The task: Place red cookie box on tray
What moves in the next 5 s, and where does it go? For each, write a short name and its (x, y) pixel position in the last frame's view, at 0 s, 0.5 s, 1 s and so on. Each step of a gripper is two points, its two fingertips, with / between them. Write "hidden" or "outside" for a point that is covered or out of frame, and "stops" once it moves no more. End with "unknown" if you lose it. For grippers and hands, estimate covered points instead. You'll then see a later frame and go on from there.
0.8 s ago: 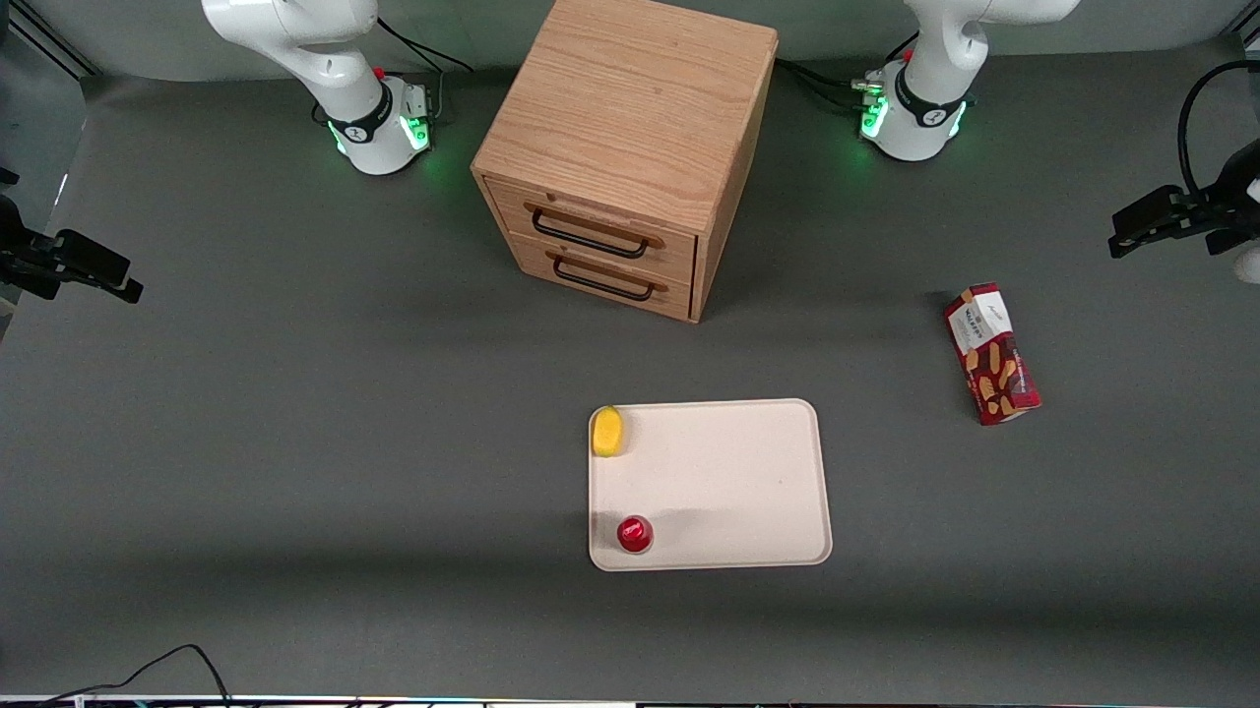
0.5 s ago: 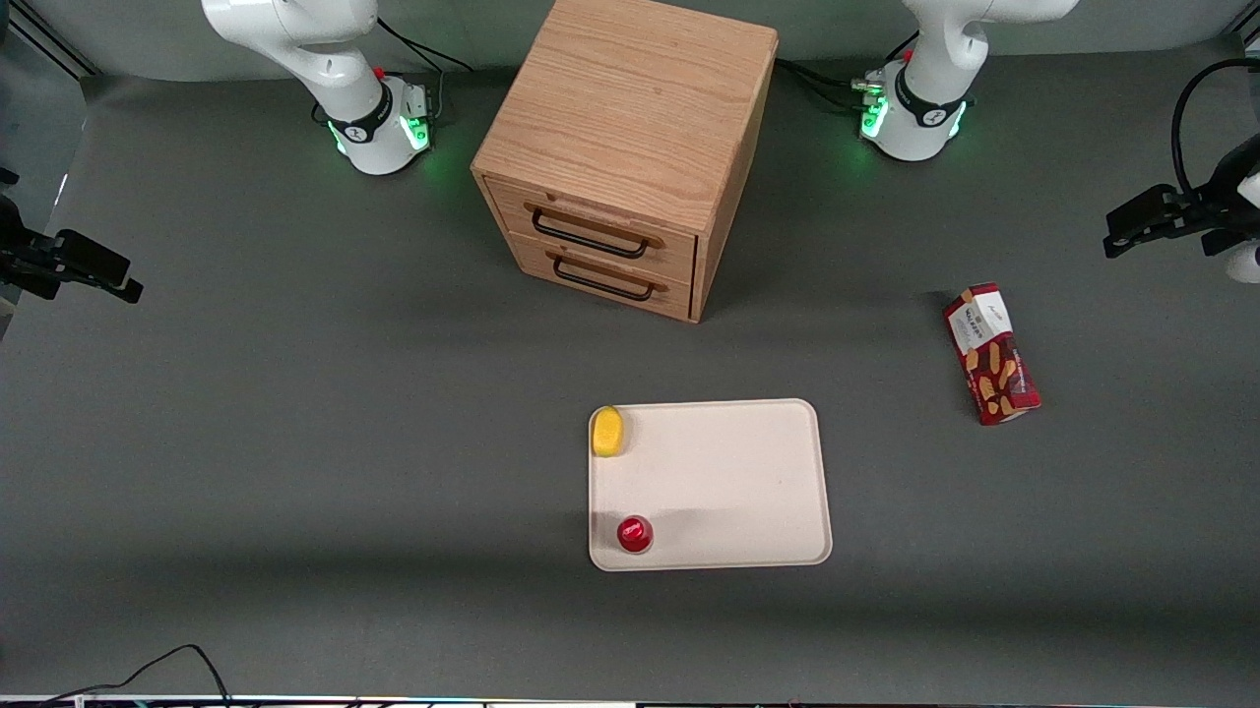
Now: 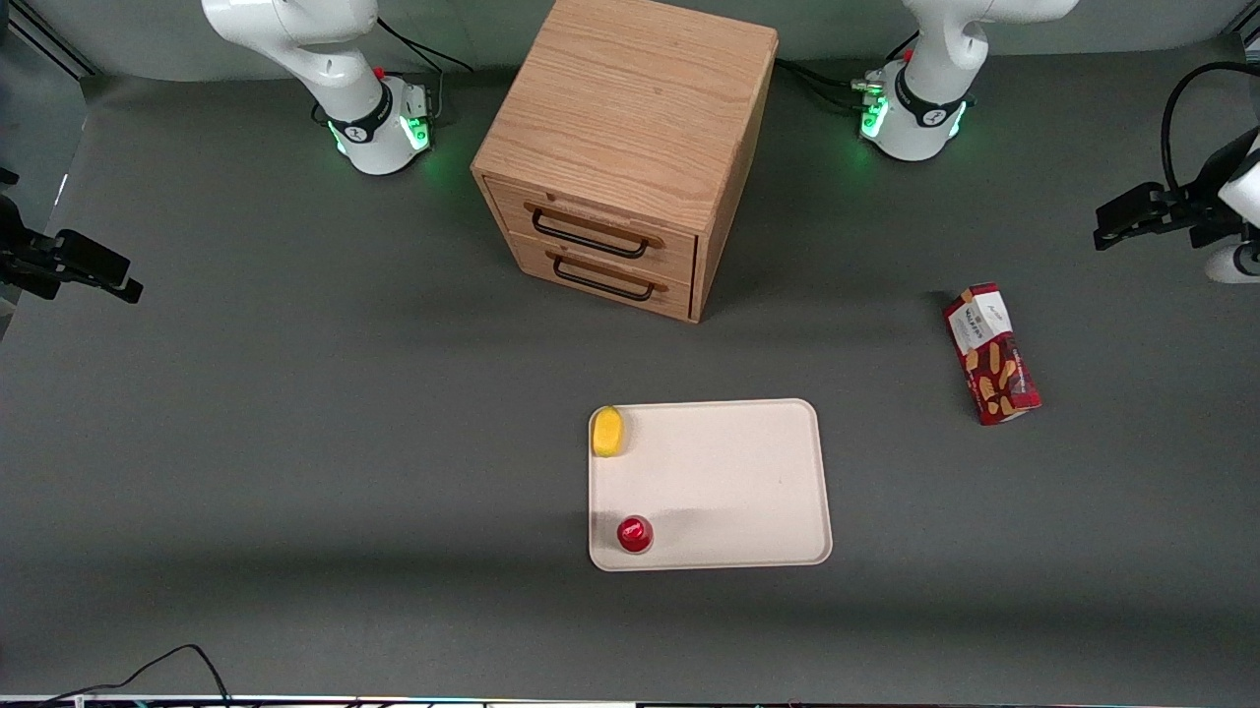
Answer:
red cookie box: (992, 354) (992, 354) (992, 354) (992, 354) (987, 337) (983, 320) (970, 312) (905, 362) (841, 413) (785, 456) (785, 458)
gripper: (1100, 241)/(1191, 237) (1061, 269)/(1137, 266) (1004, 309)/(1065, 305) (988, 353)/(1043, 349) (998, 362)/(1017, 360) (1021, 332)/(1026, 332) (951, 330)/(957, 329) (828, 439)/(832, 436) (796, 456)/(800, 454) (794, 465)/(798, 463) (782, 474)/(807, 461)

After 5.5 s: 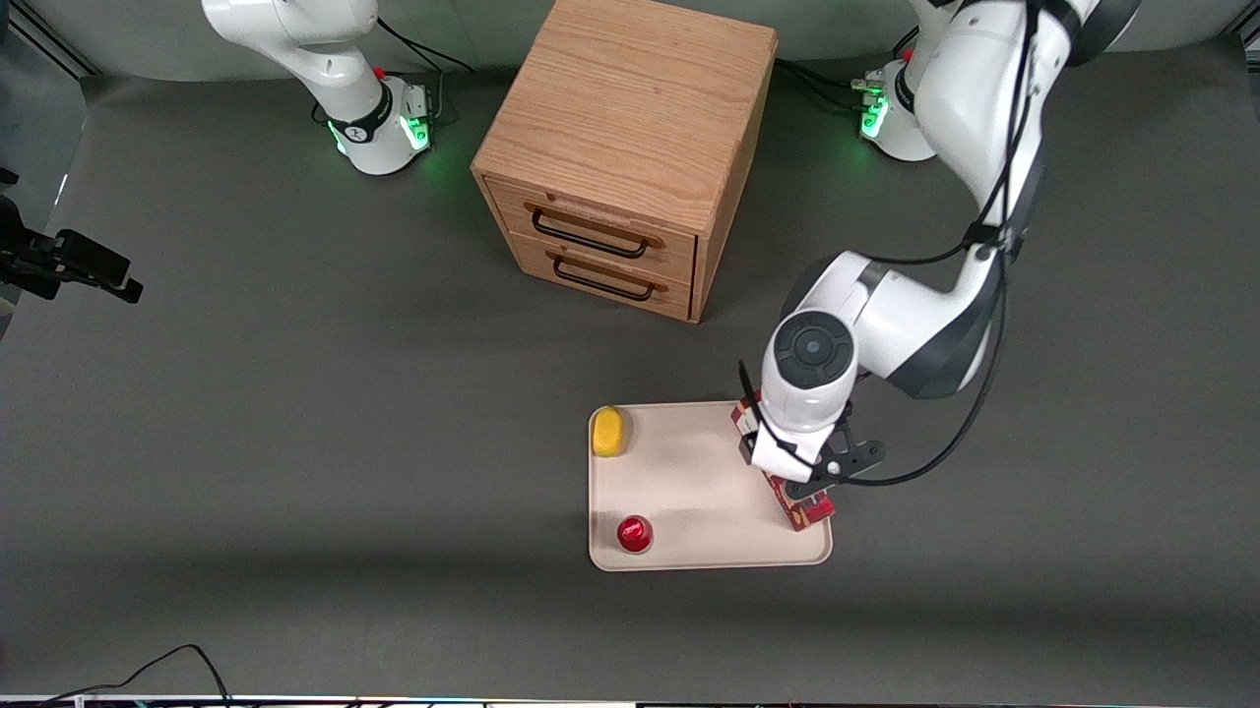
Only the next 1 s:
gripper: (770, 449)/(825, 423) (904, 383)/(977, 369) (1047, 291)/(1127, 289)

